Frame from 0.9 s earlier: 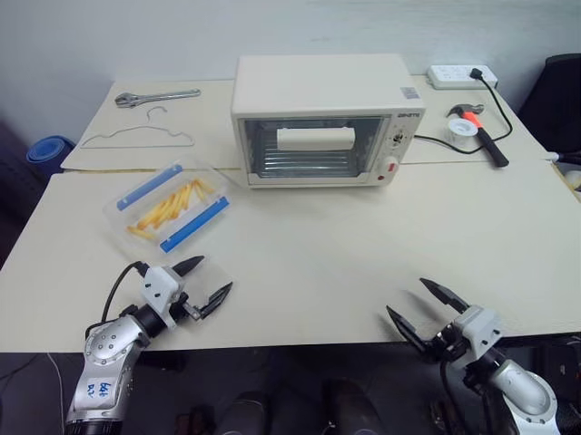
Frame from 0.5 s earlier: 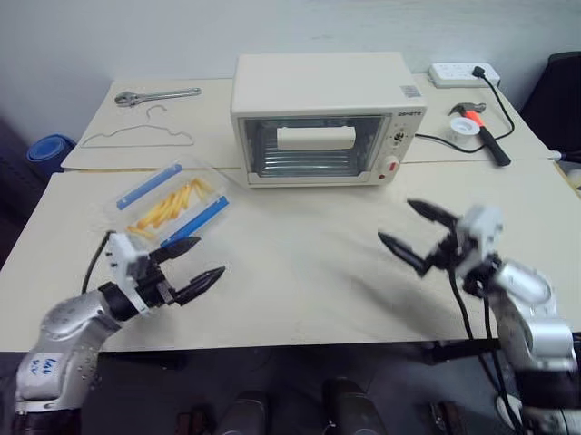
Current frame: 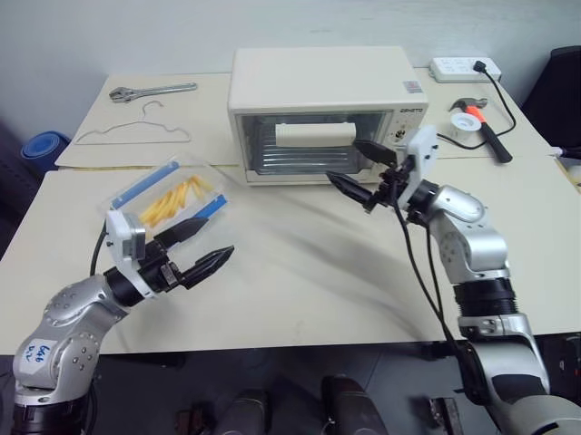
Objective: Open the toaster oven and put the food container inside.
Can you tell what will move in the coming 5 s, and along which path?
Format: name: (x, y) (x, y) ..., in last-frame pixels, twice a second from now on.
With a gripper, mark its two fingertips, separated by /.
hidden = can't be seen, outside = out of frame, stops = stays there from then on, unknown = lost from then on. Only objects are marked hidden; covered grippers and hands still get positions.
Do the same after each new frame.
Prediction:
clear plastic food container with blue clips and fries: (165, 205) (165, 205) (158, 207) (155, 208) (157, 207) (167, 205) (170, 204) (173, 203) (164, 208) (174, 206) (274, 196)
glass toaster oven door with white handle: (312, 144) (312, 144) (307, 146) (306, 167) (308, 196) (311, 214) (314, 215) (317, 216) (310, 214) stops
left gripper: (209, 218)/(234, 247) (210, 211)/(238, 237) (213, 205)/(240, 233) (228, 176)/(242, 192) (257, 180)/(260, 184) (267, 230)/(270, 233) (195, 222)/(197, 227) (123, 214)/(125, 220) (126, 215)/(128, 220) (132, 197)/(134, 202) (226, 181)/(228, 187)
right gripper: (352, 142)/(326, 173) (339, 171)/(318, 205) (344, 152)/(318, 181) (345, 174)/(320, 209) (356, 213)/(333, 253) (409, 253)/(385, 289) (380, 229)/(360, 273) (352, 205)/(336, 257) (352, 209)/(334, 259) (365, 218)/(346, 265) (372, 228)/(351, 274)

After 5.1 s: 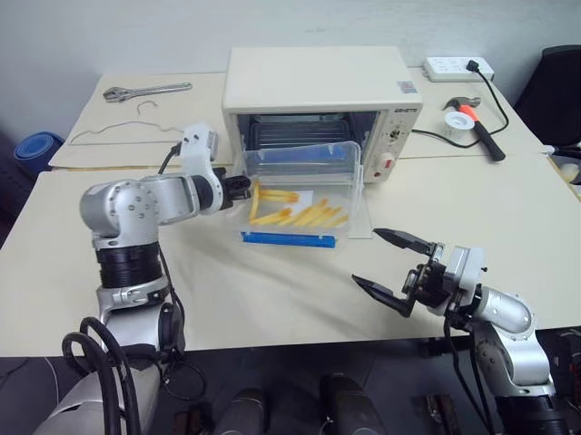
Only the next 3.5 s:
clear plastic food container with blue clips and fries: (299, 194) (306, 198) (319, 198) (310, 161) (296, 142) stops
glass toaster oven door with white handle: (307, 213) (307, 213) (319, 214) (309, 213) (299, 212) (298, 185) (298, 158) (303, 142)
left gripper: (250, 179)/(251, 185) (257, 158)/(259, 163) (253, 239)/(255, 243) (275, 191)/(277, 195) (268, 170)/(270, 175) (227, 191)/(238, 206) (187, 212)/(206, 238) (159, 238)/(183, 271)
right gripper: (373, 230)/(351, 275) (387, 227)/(360, 266) (345, 249)/(343, 252) (338, 199)/(336, 202) (330, 164)/(327, 168) (346, 167)/(342, 175) (362, 170)/(358, 183) (373, 209)/(369, 234)

